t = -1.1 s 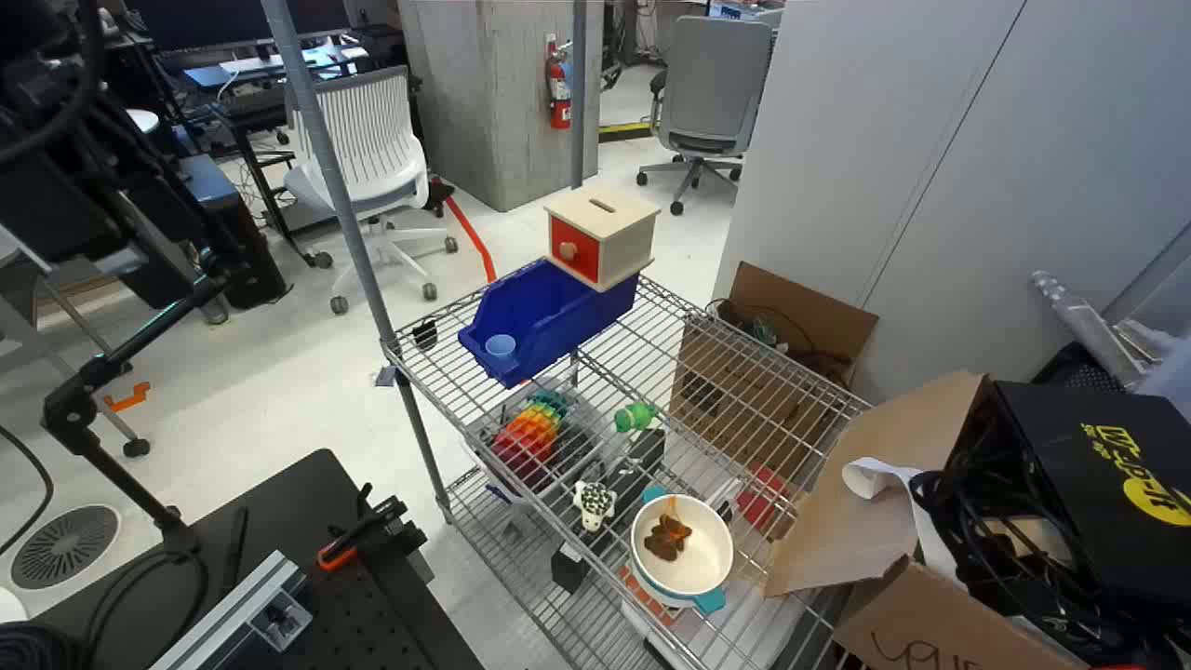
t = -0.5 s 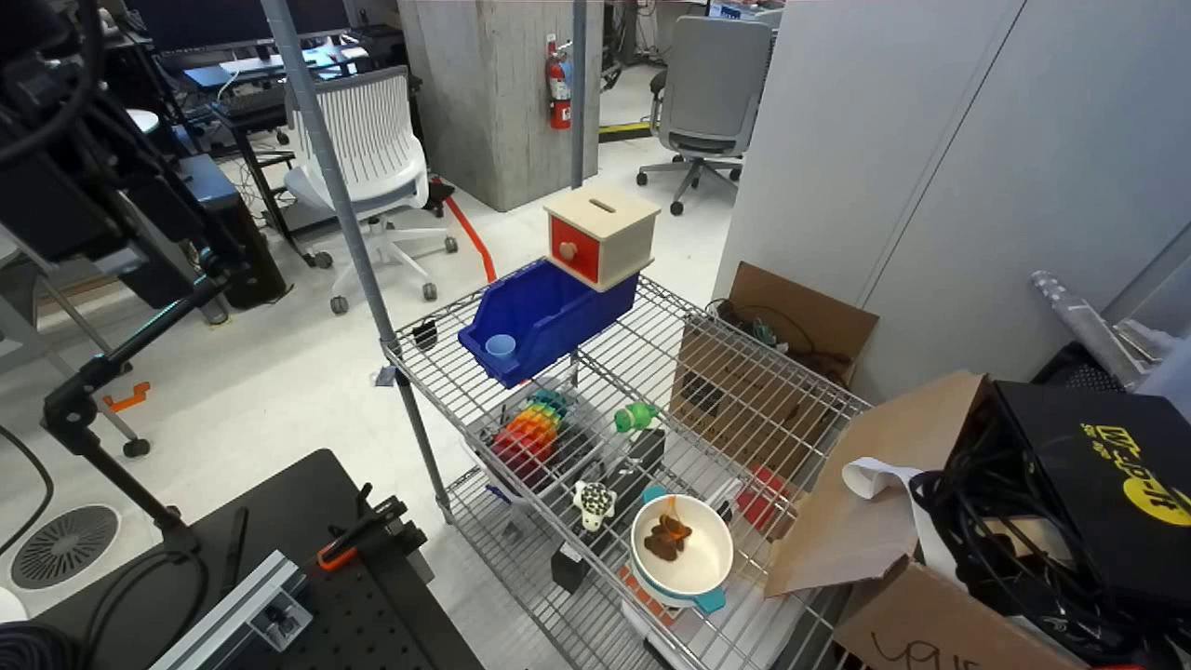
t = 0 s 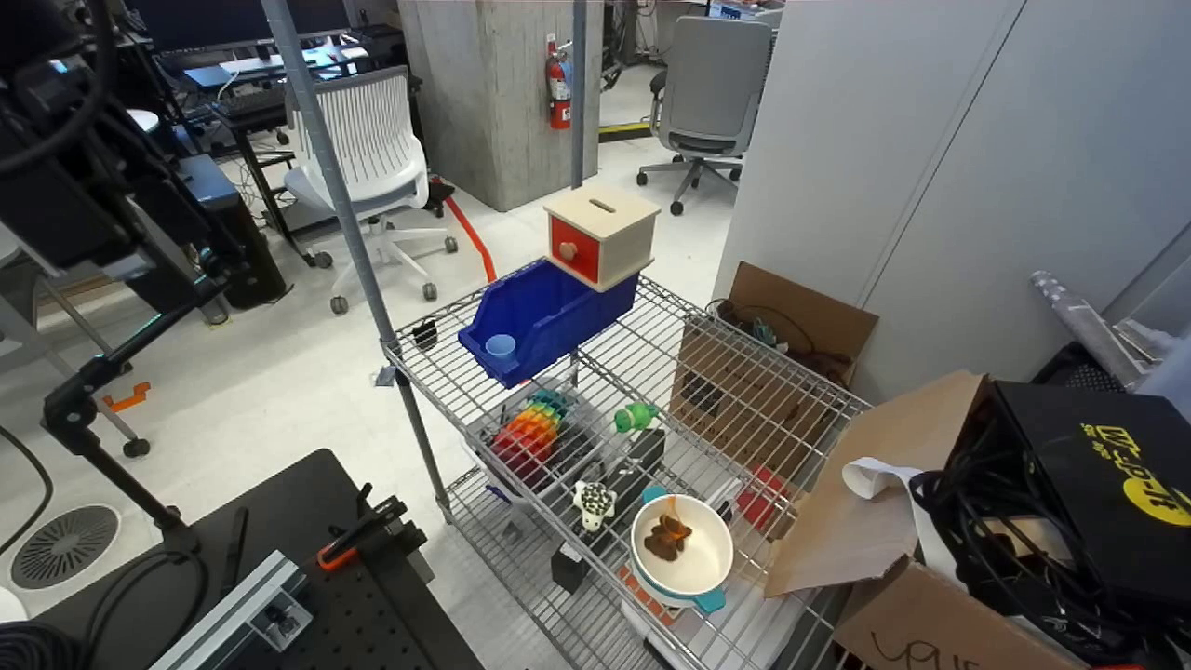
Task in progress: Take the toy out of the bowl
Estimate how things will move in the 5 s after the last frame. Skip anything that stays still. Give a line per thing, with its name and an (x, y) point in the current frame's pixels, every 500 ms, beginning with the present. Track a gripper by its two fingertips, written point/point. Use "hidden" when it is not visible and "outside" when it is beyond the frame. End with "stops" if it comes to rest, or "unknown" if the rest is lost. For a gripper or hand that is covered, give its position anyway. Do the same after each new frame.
brown plush toy: (666, 538) (666, 538) (666, 538) (666, 538) (666, 538) (666, 538) (666, 538) (667, 539) (671, 542) (682, 533) (690, 507)
gripper: (183, 302)/(196, 242) (341, 287)/(335, 225) (596, 343)/(559, 272) (686, 459)/(650, 388) (702, 512)/(664, 448) (707, 543)/(667, 482) (702, 572)/(664, 509) (696, 577)/(664, 525) (681, 554)/(671, 539) (691, 540)/(690, 538) (698, 513)/(696, 511)

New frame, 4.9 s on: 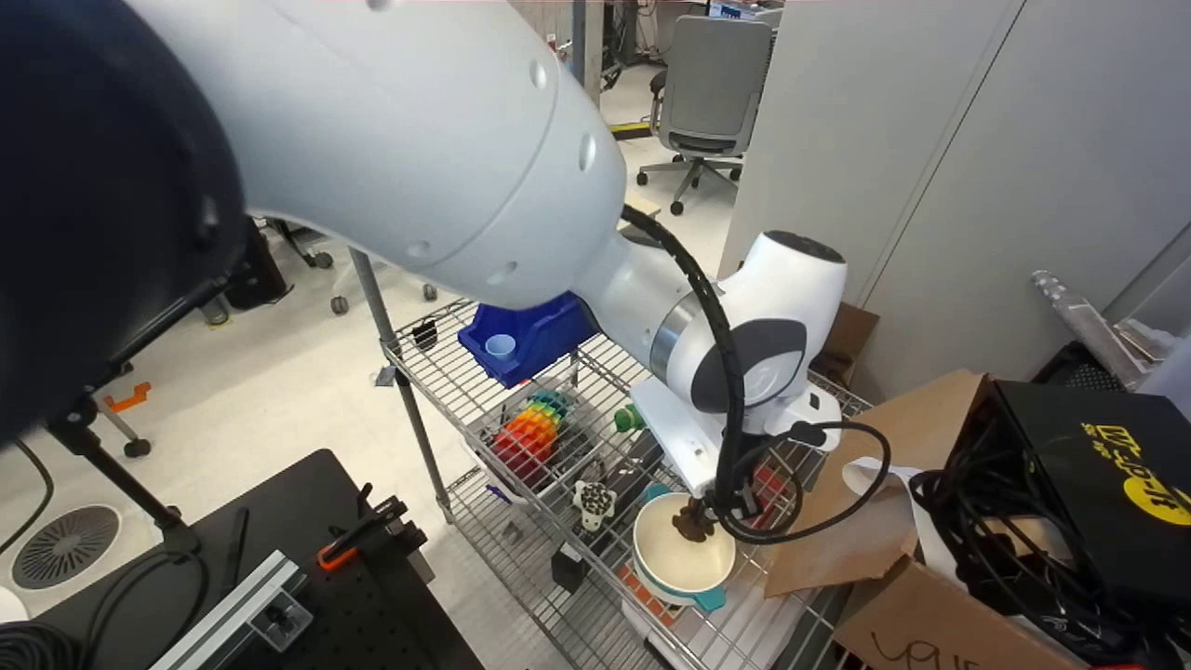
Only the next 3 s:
brown plush toy: (694, 521) (667, 418) (704, 346) (737, 395) (733, 422) (729, 450) (726, 475)
gripper: (702, 522)/(700, 519) (673, 411)/(671, 409) (715, 338)/(713, 336) (747, 398)/(745, 396) (743, 454)/(742, 452) (743, 465)/(736, 451) (755, 457)/(735, 418)

